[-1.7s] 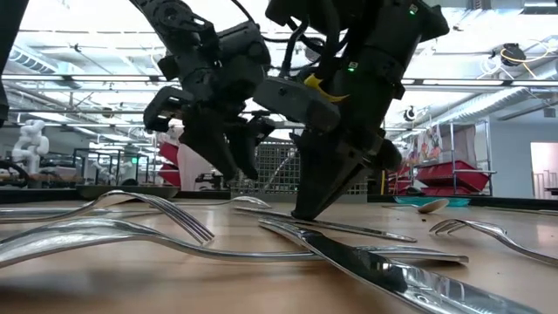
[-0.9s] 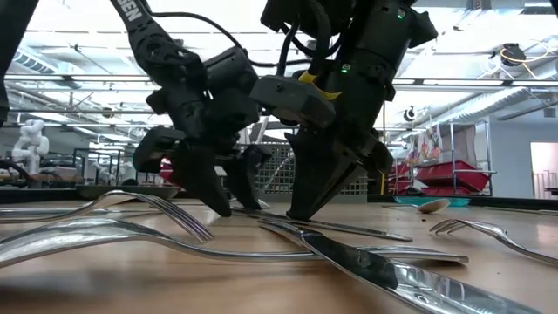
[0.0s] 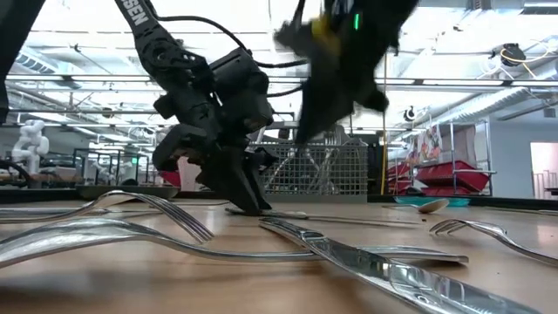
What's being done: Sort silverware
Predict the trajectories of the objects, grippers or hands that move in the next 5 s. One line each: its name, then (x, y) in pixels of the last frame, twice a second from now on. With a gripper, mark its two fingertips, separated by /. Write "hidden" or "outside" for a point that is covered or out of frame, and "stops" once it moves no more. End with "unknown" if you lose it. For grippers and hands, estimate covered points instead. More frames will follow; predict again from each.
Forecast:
silver table knife: (314, 217) (308, 217) (303, 217) (304, 217) (304, 217) (303, 217) (305, 217) (310, 216) (313, 216) (249, 216) (243, 227)
robot's left gripper: (248, 233)/(243, 234) (243, 214)/(243, 214) (244, 213)/(244, 213) (245, 211)/(245, 211) (234, 176)/(226, 176) (230, 199)/(216, 200) (229, 207)/(215, 206) (221, 226)/(214, 225) (222, 226)/(217, 226) (223, 225)/(223, 225) (230, 232)/(230, 232)
robot's right gripper: (302, 144)/(303, 144) (302, 123)/(312, 128) (271, 224)/(289, 217) (298, 246)/(300, 245) (296, 238)/(297, 238) (296, 235)/(297, 235) (296, 234)/(296, 234) (287, 185)/(298, 186) (353, 183)/(370, 179) (356, 172)/(382, 176) (316, 135)/(349, 159)

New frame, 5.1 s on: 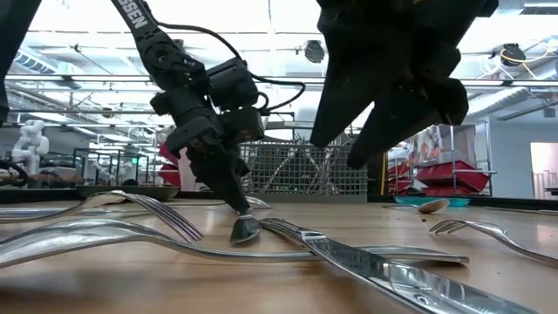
silver table knife: (245, 229) (244, 222) (244, 217) (246, 216) (273, 216) (342, 215) (368, 215) (371, 215) (371, 215) (371, 215) (366, 215)
shiny wide-bladed knife: (392, 274) (392, 274) (392, 274) (392, 274) (359, 274) (276, 275) (258, 275) stops
robot's left gripper: (231, 232)/(231, 232) (247, 208)/(247, 208) (249, 212)/(249, 212) (252, 162)/(252, 162) (233, 141)/(233, 141) (248, 131)/(248, 131) (265, 132)/(265, 132) (304, 107)/(304, 107) (340, 155)/(340, 155) (348, 179)/(348, 179) (353, 196)/(353, 196)
robot's right gripper: (319, 140)/(351, 160) (311, 143)/(343, 161) (305, 141)/(336, 159) (276, 154)/(285, 160) (247, 223)/(247, 223) (353, 215)/(353, 215) (445, 174)/(445, 174) (409, 127)/(409, 127) (438, 114)/(438, 114) (462, 109)/(462, 109) (461, 109)/(461, 109)

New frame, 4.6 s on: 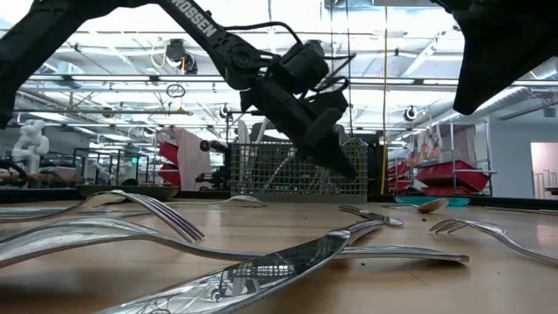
silver table knife: (371, 215) (365, 215) (358, 215) (356, 215) (354, 215) (354, 215) (353, 217) (363, 215) stops
robot's left gripper: (355, 173)/(355, 173) (353, 201)/(353, 201) (313, 224)/(313, 224) (309, 226)/(309, 226) (309, 226)/(309, 226) (309, 225)/(309, 225) (310, 225)/(310, 225) (307, 227)/(307, 227) stops
robot's right gripper: (462, 109)/(462, 109) (461, 108)/(461, 108) (456, 108)/(456, 108) (380, 175)/(380, 175) (387, 192)/(387, 192) (365, 194)/(365, 194) (367, 225)/(367, 225) (429, 230)/(429, 230) (416, 191)/(416, 191) (438, 148)/(439, 149) (454, 159)/(492, 162)

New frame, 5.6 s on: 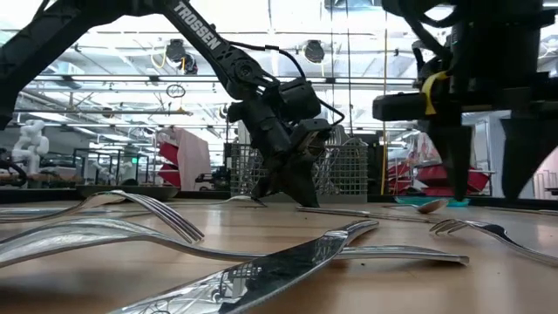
silver table knife: (364, 215) (363, 214) (363, 214) (363, 214) (353, 213) (336, 210) (324, 208) (324, 207) (318, 207) stops
robot's left gripper: (305, 217)/(305, 217) (301, 149)/(301, 149) (316, 161)/(316, 161) (301, 193)/(301, 193) (295, 208)/(295, 208) (261, 217)/(261, 217) (252, 219)/(252, 219) (252, 218)/(252, 218) (258, 196)/(258, 196) (254, 197)/(254, 197) (240, 206)/(240, 206)
robot's right gripper: (463, 194)/(507, 194) (461, 189)/(503, 188) (456, 155)/(496, 159) (469, 146)/(510, 149) (471, 146)/(511, 148) (424, 144)/(462, 151) (394, 155)/(423, 160) (377, 174)/(398, 187) (378, 170)/(398, 182) (377, 170)/(397, 182) (374, 168)/(393, 180)

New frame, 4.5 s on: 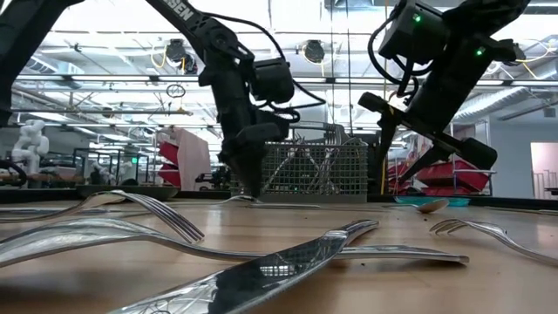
silver fork: (222, 201) (216, 201) (211, 201) stops
robot's left gripper: (254, 197)/(254, 197) (240, 206)/(240, 206) (249, 190)/(249, 190) (251, 204)/(251, 204) (242, 217)/(242, 217) (239, 221)/(239, 221) (255, 178)/(255, 178) (261, 192)/(261, 192) (259, 205)/(259, 205) (257, 210)/(257, 210) (256, 211)/(256, 211)
robot's right gripper: (377, 170)/(397, 182) (374, 168)/(393, 180) (372, 167)/(391, 179) (371, 166)/(390, 178) (350, 146)/(367, 158) (360, 161)/(378, 170) (355, 159)/(373, 168) (356, 160)/(373, 169) (356, 160)/(373, 169) (360, 176)/(381, 185) (356, 194)/(386, 206)

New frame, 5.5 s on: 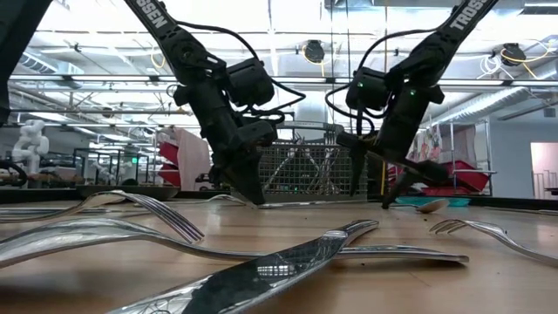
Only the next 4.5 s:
silver table knife: (312, 204) (312, 204) (312, 204) (312, 204) (312, 198) (338, 188) (306, 127) (287, 103) (260, 102) (254, 115)
robot's left gripper: (252, 215)/(252, 215) (254, 214)/(254, 214) (258, 218)/(258, 218) (257, 218)/(257, 218) (256, 219)/(256, 219) (267, 186)/(267, 186) (273, 87)/(273, 87) (231, 41)/(231, 41) (217, 43)/(217, 43) (216, 42)/(216, 42)
robot's right gripper: (355, 200)/(384, 212) (354, 198)/(382, 210) (348, 196)/(375, 209) (353, 199)/(367, 206) (351, 197)/(351, 197) (335, 167)/(335, 167) (310, 79)/(310, 79) (295, 56)/(295, 56) (260, 54)/(260, 54) (256, 71)/(256, 71)

